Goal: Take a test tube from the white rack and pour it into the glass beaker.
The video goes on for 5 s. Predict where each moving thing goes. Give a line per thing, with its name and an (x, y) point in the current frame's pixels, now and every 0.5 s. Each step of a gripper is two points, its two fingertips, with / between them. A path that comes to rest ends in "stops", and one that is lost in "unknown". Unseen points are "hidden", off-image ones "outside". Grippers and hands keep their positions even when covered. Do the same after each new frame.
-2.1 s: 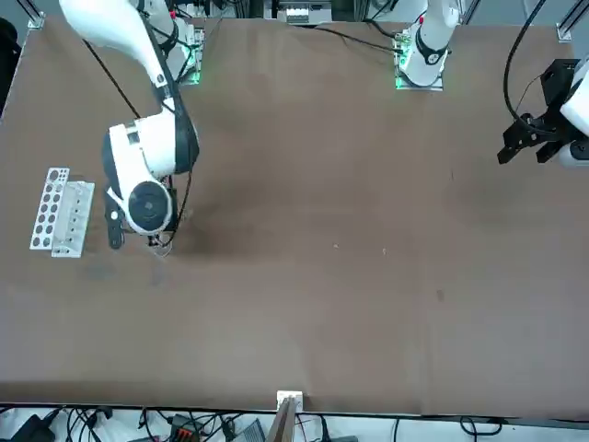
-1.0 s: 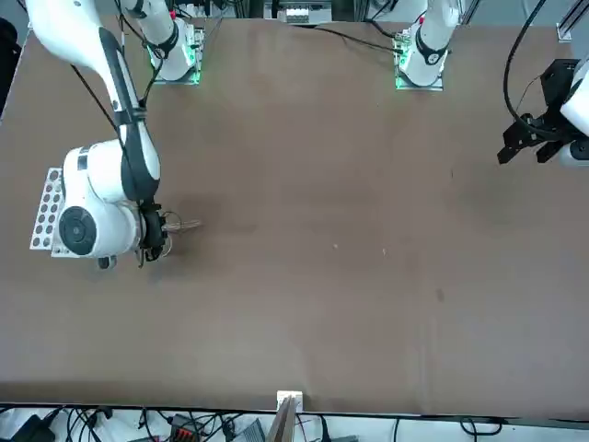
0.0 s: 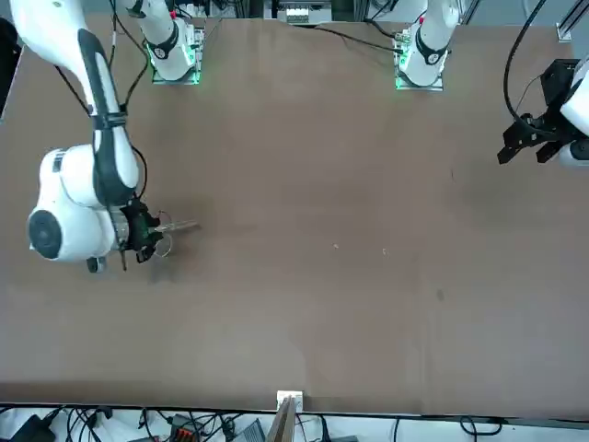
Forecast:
left gripper: (160, 222)/(163, 236) (159, 219)/(162, 233) (155, 217)/(158, 230) stops

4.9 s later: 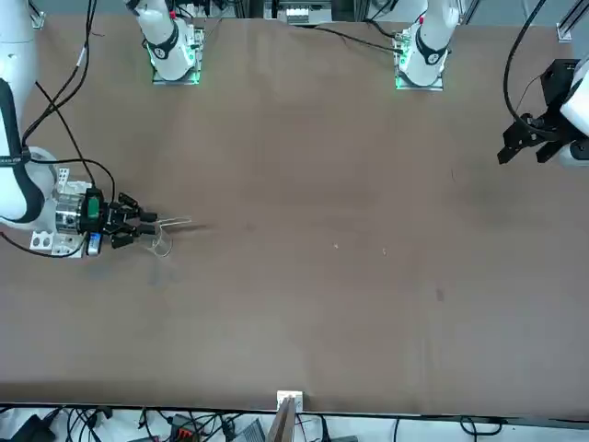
clear glass test tube: (168, 222) (167, 222) (167, 222) (167, 222) (149, 213) (131, 205) (113, 196) (68, 195) (40, 207) (32, 230) (32, 231)
left gripper: (157, 217)/(156, 230) (157, 217)/(155, 230) (156, 217)/(155, 230) (156, 217)/(155, 230) (135, 210)/(135, 223) (113, 202)/(115, 215) (91, 194)/(96, 207) (41, 192)/(47, 205) (16, 205)/(20, 218) (19, 226)/(20, 236) (20, 227)/(20, 238)

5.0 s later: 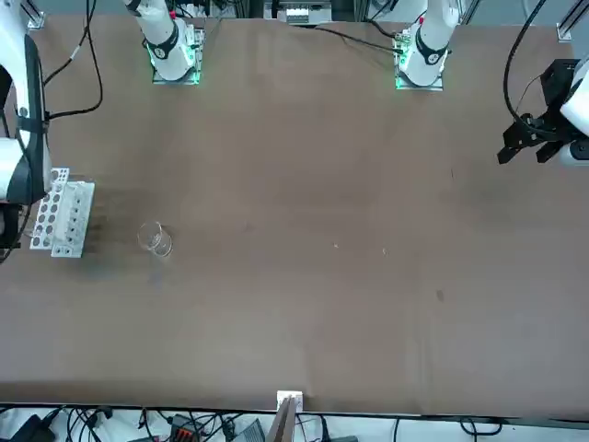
clear glass test tube: (32, 231) (34, 231) (35, 230) (34, 228) (35, 228) (39, 228) (42, 228) (47, 228) stops
left gripper: (20, 227)/(20, 238) (22, 227)/(22, 238) (22, 226)/(22, 236) (20, 224)/(20, 234) (21, 224)/(21, 234) (25, 223)/(25, 233) (29, 223)/(29, 233) (34, 223)/(34, 233) (39, 222)/(39, 233) (42, 220)/(41, 236) (42, 216)/(40, 236)

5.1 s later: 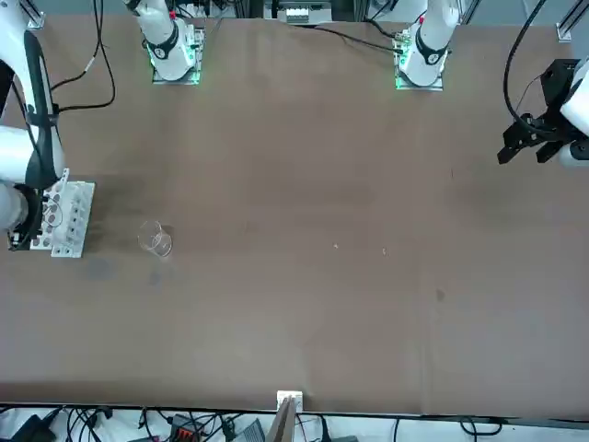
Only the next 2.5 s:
left gripper: (41, 215)/(40, 236) (42, 214)/(36, 228) (70, 209)/(63, 223) (86, 187)/(73, 196) (88, 148)/(62, 151) (90, 127)/(52, 130)

